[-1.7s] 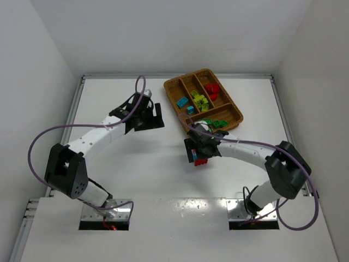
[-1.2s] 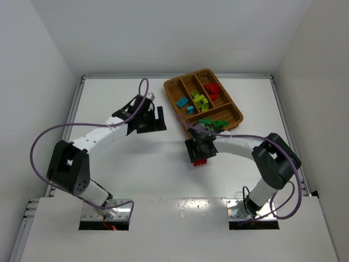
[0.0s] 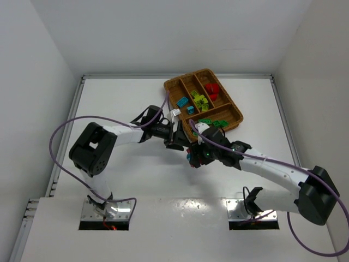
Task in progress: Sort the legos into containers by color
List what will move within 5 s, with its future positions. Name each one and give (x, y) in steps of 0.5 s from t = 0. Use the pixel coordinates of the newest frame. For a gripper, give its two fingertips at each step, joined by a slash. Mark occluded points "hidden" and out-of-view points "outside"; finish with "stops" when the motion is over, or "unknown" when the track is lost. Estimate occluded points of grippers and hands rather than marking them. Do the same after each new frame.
long red lego brick: (194, 163) (194, 164) (183, 148) (180, 134) (178, 130) (178, 124) (178, 122) (178, 122) (178, 121) hidden hidden
rounded blue printed lego: (191, 157) (191, 158) (180, 143) (175, 128) (174, 124) (173, 118) (173, 116) (173, 116) (173, 115) (173, 117) (174, 121)
small red lego brick: (189, 151) hidden hidden (173, 122) (171, 118) (171, 112) (170, 110) (170, 109) (169, 109) (170, 111) (172, 115)
robot's left gripper: (184, 149)/(192, 146) (193, 156)/(197, 154) (180, 142)/(183, 141) (174, 126)/(176, 124) (172, 122)/(174, 120) (173, 116)/(174, 114) (173, 114)/(174, 112) (173, 113)/(174, 112) (172, 113)/(174, 111) (172, 113)/(173, 111) (174, 121)/(177, 119)
robot's right gripper: (191, 161)/(201, 156) (191, 162)/(201, 157) (188, 145)/(203, 140) (183, 133)/(193, 134) (177, 128)/(181, 130) (176, 126)/(179, 128) (174, 125)/(175, 127) (174, 124)/(174, 126) (174, 123)/(174, 125) (189, 121)/(193, 122) (209, 99)/(214, 101)

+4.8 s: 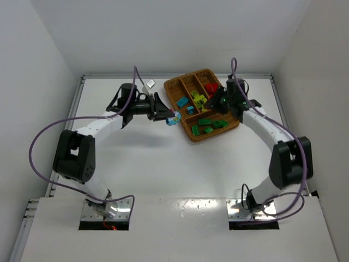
rounded blue printed lego: (173, 118) (175, 124) (175, 125) (177, 121) (178, 118) (177, 118) (176, 119) stops
small red lego brick: (171, 112) (173, 118) (172, 119) (175, 115) hidden (174, 111) (174, 112) stops
robot's left gripper: (172, 117)/(175, 115) (173, 124)/(176, 121) (173, 124)/(176, 122) (177, 120)/(178, 118) (178, 115)/(179, 114) (177, 116)/(178, 115) (177, 117)/(178, 116) (176, 117)/(177, 116) (176, 117)/(177, 116) (175, 119)/(177, 118) (175, 119)/(177, 119)
robot's right gripper: (206, 105)/(211, 107) (215, 100)/(220, 103) (212, 100)/(220, 104) (185, 125)/(191, 125) (180, 124)/(182, 124) (179, 122)/(179, 123) stops

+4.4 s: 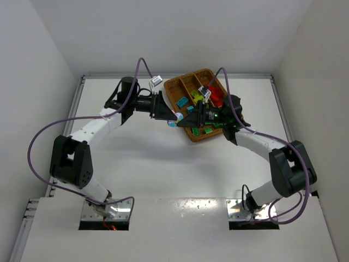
rounded blue printed lego: (175, 120) (175, 120) (174, 120) (173, 119) (172, 119) (168, 116) (167, 116) (168, 117) (170, 120) (173, 121) (176, 119)
small red lego brick: (172, 114) (172, 114) (171, 113) (171, 112) (169, 112) (165, 110) (163, 110) (164, 111) (167, 112) (169, 113) (172, 111)
robot's left gripper: (175, 119)/(177, 118) (175, 119)/(177, 119) (174, 118)/(175, 118) (174, 118)/(175, 117) (172, 117)/(174, 117) (167, 114)/(168, 113) (167, 114)/(168, 114) (168, 116)/(169, 116) (171, 118)/(172, 118) (171, 118)/(172, 118) (175, 118)/(176, 117)
robot's right gripper: (177, 123)/(178, 124) (177, 124)/(178, 125) (175, 122)/(176, 123) (175, 121)/(176, 123) (175, 121)/(176, 122) (175, 121)/(176, 122) (167, 116)/(168, 116) (168, 118)/(169, 118) (173, 121)/(174, 122) (174, 121)/(175, 122) (179, 120)/(180, 121)

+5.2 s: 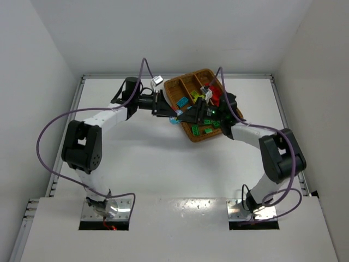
rounded blue printed lego: (177, 117) (169, 123) (167, 123) (170, 126) (180, 110) (185, 104) (185, 108) stops
small red lego brick: (173, 110) (162, 123) (159, 125) (155, 135) (148, 144) (146, 147) (146, 147) (146, 147) hidden (146, 147) hidden
robot's left gripper: (175, 115)/(176, 114) (166, 123)/(169, 120) (164, 127)/(169, 121) (160, 126)/(165, 120) (147, 126)/(158, 120) (135, 128)/(151, 125) (138, 138)/(155, 140) (130, 144)/(148, 143) (104, 131)/(120, 121) (93, 134)/(107, 121) (97, 136)/(110, 123)
robot's right gripper: (178, 117)/(180, 119) (172, 123)/(174, 124) (171, 122)/(172, 122) (175, 126)/(175, 126) (186, 106)/(186, 106) (188, 99)/(191, 100) (193, 102)/(203, 104) (190, 127)/(203, 125) (150, 156)/(161, 144) (143, 152)/(152, 144) (154, 144)/(158, 141)

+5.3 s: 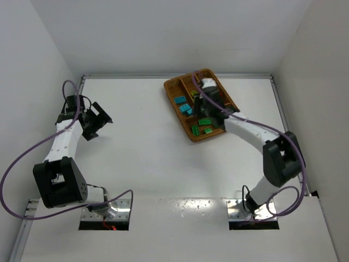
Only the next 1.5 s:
robot's left gripper: (98, 134)/(112, 122) (101, 133)/(115, 122) (105, 132)/(120, 121) (113, 130)/(129, 122)
robot's right gripper: (193, 111)/(198, 110) (214, 88)/(220, 90) (210, 86)/(226, 90) (237, 120)/(256, 127)

